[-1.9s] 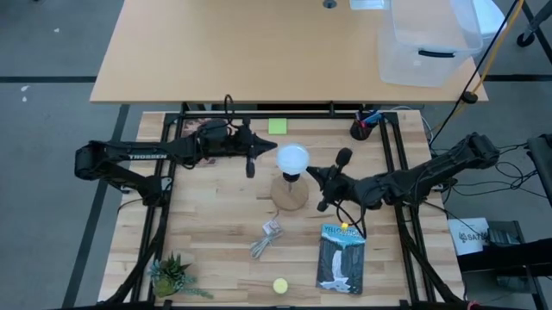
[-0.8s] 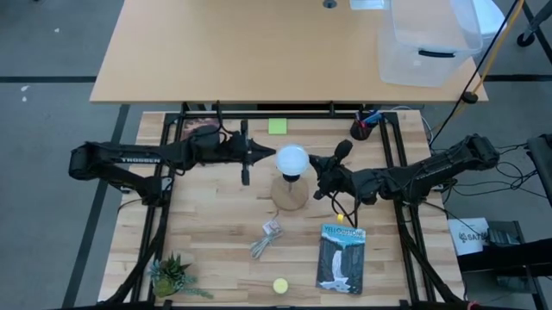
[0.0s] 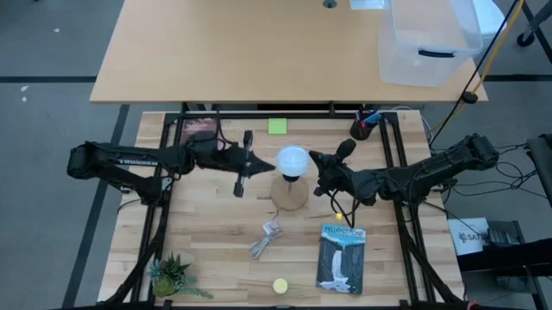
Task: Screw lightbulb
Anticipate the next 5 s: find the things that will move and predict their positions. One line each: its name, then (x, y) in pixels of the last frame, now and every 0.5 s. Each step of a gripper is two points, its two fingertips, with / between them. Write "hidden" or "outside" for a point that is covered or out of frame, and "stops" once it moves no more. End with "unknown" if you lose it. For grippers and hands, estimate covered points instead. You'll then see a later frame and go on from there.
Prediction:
robot's left gripper: (274, 166)/(274, 166) (277, 161)/(277, 161) (275, 147)/(275, 147) (272, 152)/(272, 152) (274, 161)/(274, 161) (272, 148)/(272, 148) (271, 141)/(271, 141) (273, 168)/(273, 168) (274, 161)/(274, 161) (272, 148)/(272, 148) (271, 140)/(271, 140)
robot's right gripper: (310, 152)/(310, 152) (310, 154)/(310, 154) (306, 172)/(306, 172) (308, 158)/(308, 158) (307, 148)/(307, 148) (306, 158)/(306, 158) (303, 168)/(303, 168) (307, 148)/(307, 148) (305, 146)/(305, 146) (304, 157)/(304, 157) (301, 170)/(301, 170)

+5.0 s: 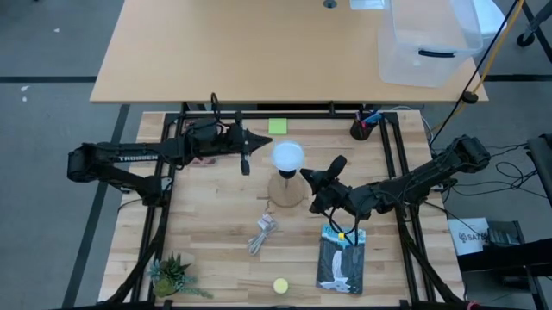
bundled grey power cord: (262, 233) (262, 233) (262, 233) (262, 233) (251, 221) stops
robot's left gripper: (271, 141)/(271, 141) (268, 158)/(268, 158) (275, 165)/(275, 165) (273, 153)/(273, 153) (271, 142)/(271, 142) (266, 147)/(266, 147) (267, 165)/(267, 165) (266, 155)/(266, 155) (264, 142)/(264, 142) (262, 135)/(262, 135) (266, 163)/(266, 163)
robot's right gripper: (301, 170)/(301, 170) (305, 151)/(305, 151) (304, 144)/(304, 144) (304, 154)/(304, 154) (300, 174)/(300, 174) (300, 159)/(300, 159) (297, 144)/(297, 144) (296, 147)/(296, 147) (294, 163)/(294, 163) (295, 163)/(295, 163) (297, 142)/(297, 142)

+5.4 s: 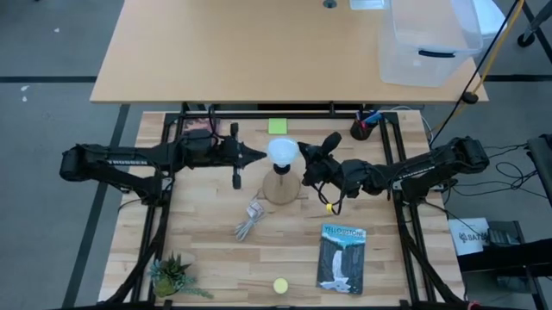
robot's left gripper: (266, 154)/(266, 154) (262, 140)/(262, 140) (263, 154)/(263, 154) (267, 161)/(267, 161) (264, 151)/(264, 151) (260, 149)/(260, 149) (263, 160)/(263, 160) (264, 152)/(264, 152) (262, 143)/(262, 143) (265, 160)/(265, 160) (263, 157)/(263, 157)
robot's right gripper: (297, 145)/(297, 145) (294, 165)/(294, 165) (296, 151)/(296, 151) (294, 144)/(295, 142) (292, 155)/(293, 154) (293, 165)/(294, 164) (297, 148)/(297, 146) (295, 155)/(296, 153) (293, 169)/(293, 167) (295, 149)/(296, 148) (295, 150)/(295, 148)

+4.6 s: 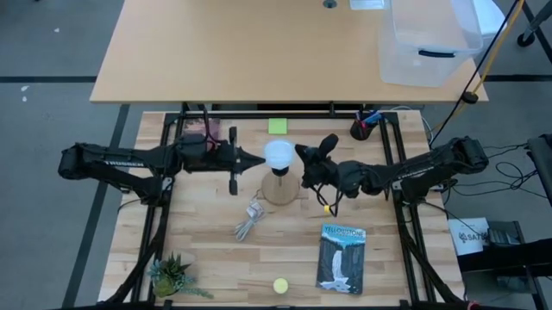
bundled grey power cord: (250, 220) (250, 220) (250, 220) (250, 220) (250, 220) (249, 218) (247, 215) (246, 212) (245, 209) (239, 198) (236, 191)
robot's left gripper: (265, 161)/(265, 161) (263, 155)/(263, 155) (260, 141)/(260, 141) (264, 153)/(264, 153) (267, 166)/(267, 166) (266, 155)/(266, 155) (263, 141)/(263, 141) (263, 150)/(263, 150) (262, 153)/(262, 153) (259, 141)/(259, 141) (260, 154)/(260, 154)
robot's right gripper: (295, 147)/(296, 146) (295, 151)/(295, 149) (291, 170)/(291, 168) (292, 161)/(293, 159) (292, 146)/(293, 144) (293, 154)/(294, 152) (289, 172)/(290, 171) (293, 150)/(293, 149) (292, 149)/(293, 148) (289, 171)/(289, 169) (290, 167)/(291, 164)

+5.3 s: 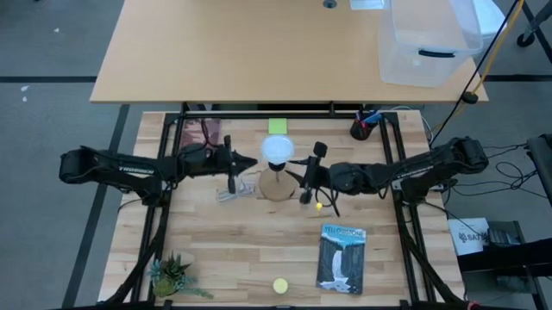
bundled grey power cord: (236, 191) (236, 191) (236, 191) (236, 191) (236, 191) (237, 187) (239, 178) (241, 171) stops
robot's left gripper: (257, 160)/(257, 162) (264, 160)/(265, 170) (258, 155)/(258, 156) (262, 147)/(262, 147) (261, 153)/(261, 153) (259, 148)/(259, 148) (257, 136)/(257, 136) (256, 151)/(256, 151) (261, 160)/(261, 160) (264, 148)/(264, 148) (261, 145)/(261, 145)
robot's right gripper: (286, 170)/(289, 162) (287, 170)/(290, 158) (289, 160)/(291, 152) (288, 148)/(289, 148) (290, 141)/(290, 141) (288, 149)/(288, 149) (287, 166)/(287, 166) (294, 153)/(294, 153) (291, 142)/(291, 142) (289, 155)/(289, 155) (291, 169)/(291, 169)

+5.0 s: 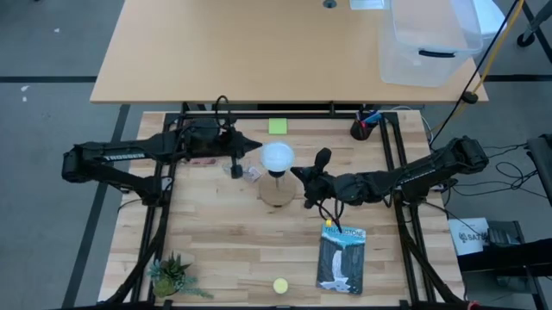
robot's left gripper: (261, 144)/(261, 144) (253, 155)/(253, 155) (252, 163)/(252, 163) (256, 164)/(256, 164) (261, 160)/(261, 160) (261, 155)/(261, 155) (259, 150)/(259, 150) (255, 161)/(255, 161) (256, 153)/(256, 153) (253, 147)/(253, 147) (254, 160)/(254, 160)
robot's right gripper: (291, 168)/(291, 168) (294, 174)/(294, 174) (299, 156)/(299, 156) (297, 154)/(297, 154) (295, 159)/(295, 159) (293, 164)/(293, 164) (293, 167)/(293, 167) (289, 150)/(289, 150) (287, 160)/(287, 160) (290, 164)/(290, 164) (291, 150)/(291, 150)

